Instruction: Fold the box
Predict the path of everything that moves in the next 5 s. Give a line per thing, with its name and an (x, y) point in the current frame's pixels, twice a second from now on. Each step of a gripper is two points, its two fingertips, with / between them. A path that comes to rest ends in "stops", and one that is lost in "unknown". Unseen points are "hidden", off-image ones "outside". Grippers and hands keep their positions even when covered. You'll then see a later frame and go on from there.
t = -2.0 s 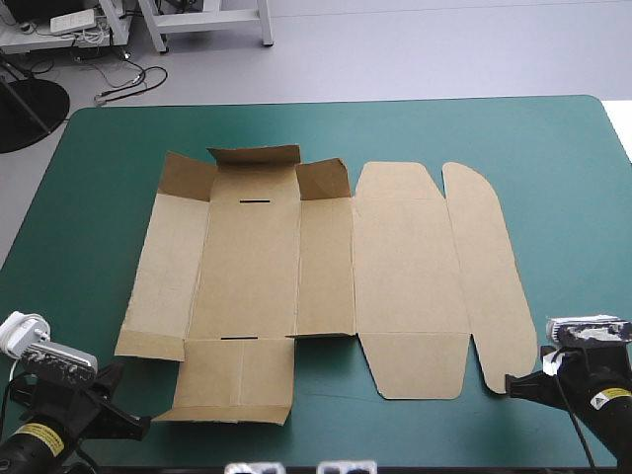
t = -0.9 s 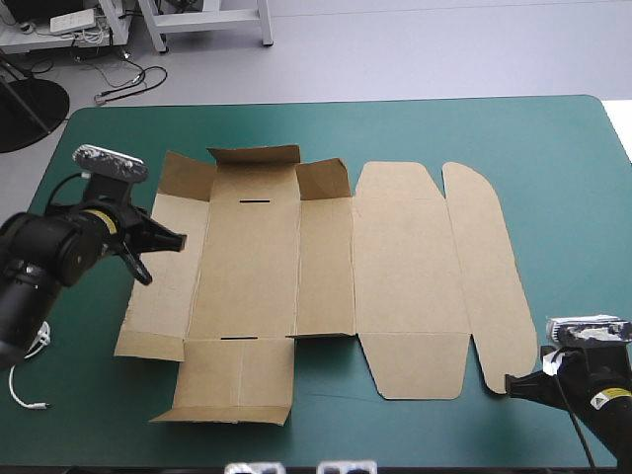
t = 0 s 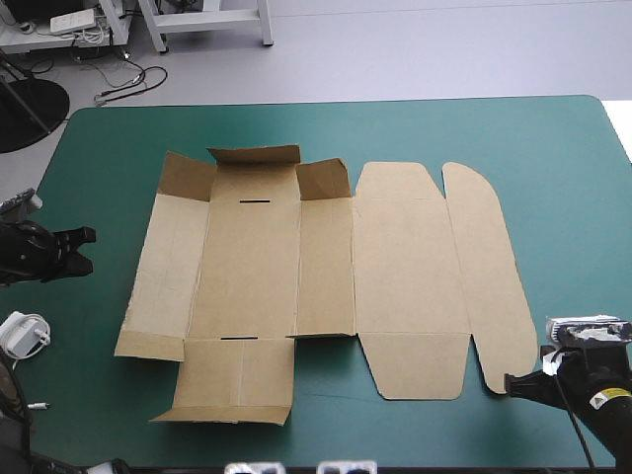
brown cardboard box: (326, 279) (326, 279) (326, 279) (322, 279) (319, 279) (311, 274) (328, 293) (350, 295) (336, 309) (346, 317) (348, 317)
left gripper: (91, 263)/(91, 270) (127, 262)/(121, 269) (147, 279)/(129, 291) (155, 277)/(141, 286) (162, 274)/(153, 281) (165, 258)/(159, 263) (183, 210)/(178, 208) (239, 181)/(237, 175) (296, 180)/(296, 171) (308, 203)/(308, 195) (308, 202)/(308, 194)
right gripper: (541, 351)/(546, 346) (541, 351)/(546, 346) (541, 351)/(546, 346) (541, 350)/(546, 345) (541, 350)/(546, 345) (541, 350)/(546, 345) (541, 350)/(546, 345) (540, 350)/(545, 345) (540, 344)/(545, 339) (557, 255)/(561, 248) (514, 161)/(517, 154)

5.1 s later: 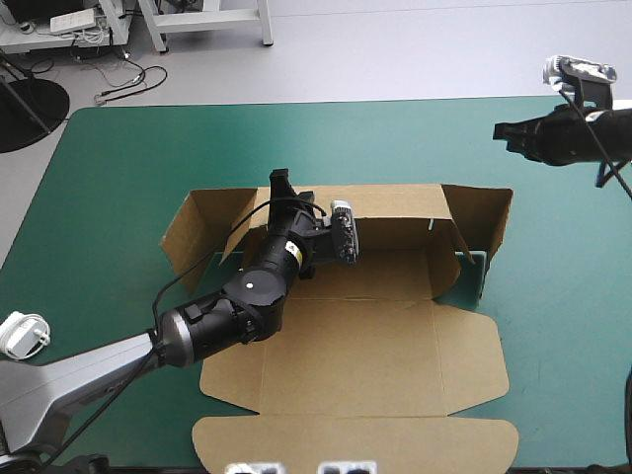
left gripper: (308, 201)/(308, 194) (308, 198)/(308, 191) (305, 198)/(305, 190) (305, 197)/(305, 189) (305, 197)/(305, 189) (305, 197)/(305, 189) (305, 196)/(305, 188) (305, 198)/(305, 185) (302, 208)/(302, 177) (355, 216)/(358, 181) (290, 144)/(285, 119)
right gripper: (508, 148)/(510, 141) (483, 180)/(485, 172) (478, 204)/(481, 197) (467, 228)/(474, 220) (456, 253)/(468, 242) (445, 269)/(461, 257) (431, 258)/(451, 247) (425, 242)/(442, 234) (430, 237)/(442, 232) stops

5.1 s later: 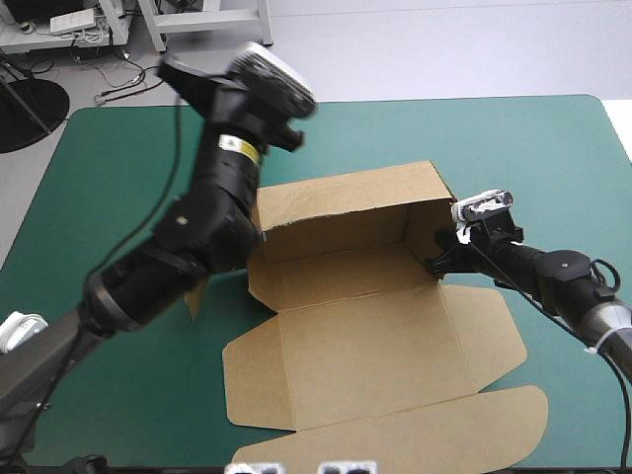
brown cardboard box: (358, 310) (353, 309) (349, 302) (348, 292) (348, 292) (348, 292) (355, 303) (363, 266) (366, 217) (360, 210) (354, 203)
left gripper: (267, 120)/(259, 99) (139, 152)/(135, 139) (69, 188)/(67, 180) (80, 209)/(78, 200) (83, 207)/(81, 199) (89, 205)/(87, 197) (98, 202)/(96, 195) (108, 194)/(106, 188) (126, 181)/(124, 175) (167, 158)/(165, 153) (207, 135)/(206, 130)
right gripper: (436, 236)/(446, 232) (435, 229)/(447, 225) (431, 216)/(444, 213) (434, 178)/(453, 177) (444, 170)/(466, 171) (432, 201)/(449, 200) (424, 212)/(439, 209) (444, 177)/(459, 176) (467, 130)/(481, 133) (461, 119)/(475, 123) (455, 109)/(469, 113)

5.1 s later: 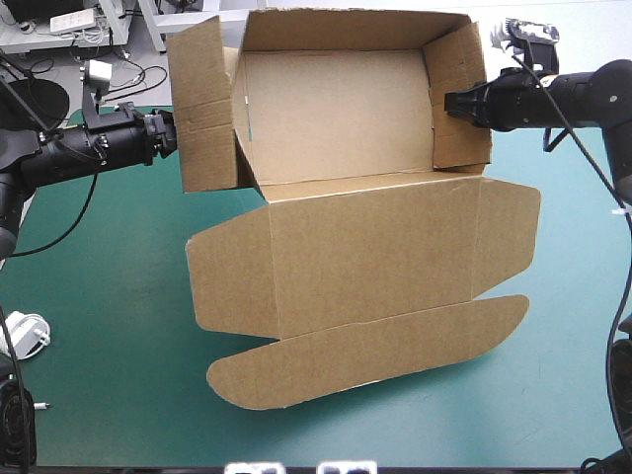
brown cardboard box: (354, 202) (345, 205) (335, 207) (325, 216) (315, 224) (306, 233) (309, 263) (314, 304) (311, 316) stops
left gripper: (212, 132)/(211, 127) (234, 130)/(233, 125) (232, 140)/(231, 134) (222, 149)/(218, 146) (213, 158)/(205, 159) (203, 165)/(193, 168) (211, 183)/(200, 186) (235, 213)/(222, 214) (252, 228)/(230, 226) (261, 217)/(229, 213) (242, 195)/(215, 195)
right gripper: (454, 108)/(468, 112) (430, 114)/(444, 118) (414, 119)/(428, 123) (400, 127)/(414, 130) (385, 135)/(399, 138) (375, 143)/(389, 145) (383, 169)/(396, 170) (390, 211)/(403, 209) (386, 231)/(406, 226) (384, 213)/(414, 208) (392, 175)/(420, 176)

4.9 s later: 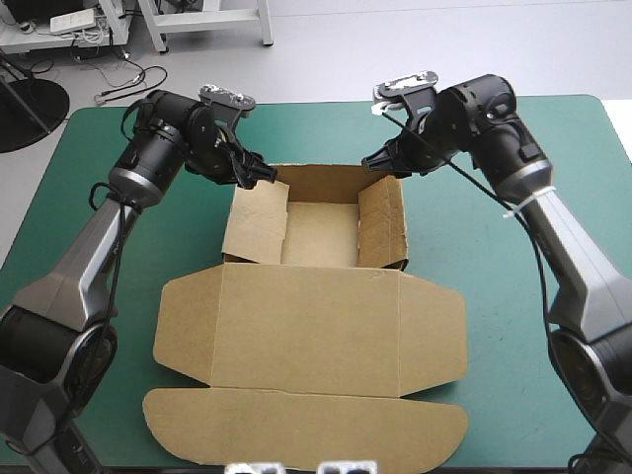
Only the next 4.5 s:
brown cardboard box: (311, 317) (324, 318) (337, 320) (399, 299) (497, 277) (521, 279) stops
left gripper: (259, 179)/(229, 178) (203, 234)/(183, 237) (147, 289)/(137, 296) (98, 341)/(97, 350) (78, 361)/(79, 369) (76, 361)/(78, 369) (88, 368)/(91, 375) (107, 375)/(111, 380) (126, 377)/(131, 381) (130, 378)/(135, 382)
right gripper: (389, 170)/(420, 171) (397, 188)/(422, 187) (406, 206)/(423, 202) (471, 199)/(485, 196) (594, 197)/(601, 197) (623, 202)/(630, 207) (621, 186)/(630, 193) (599, 228)/(607, 231) (543, 352)/(548, 345) (534, 380)/(539, 372)

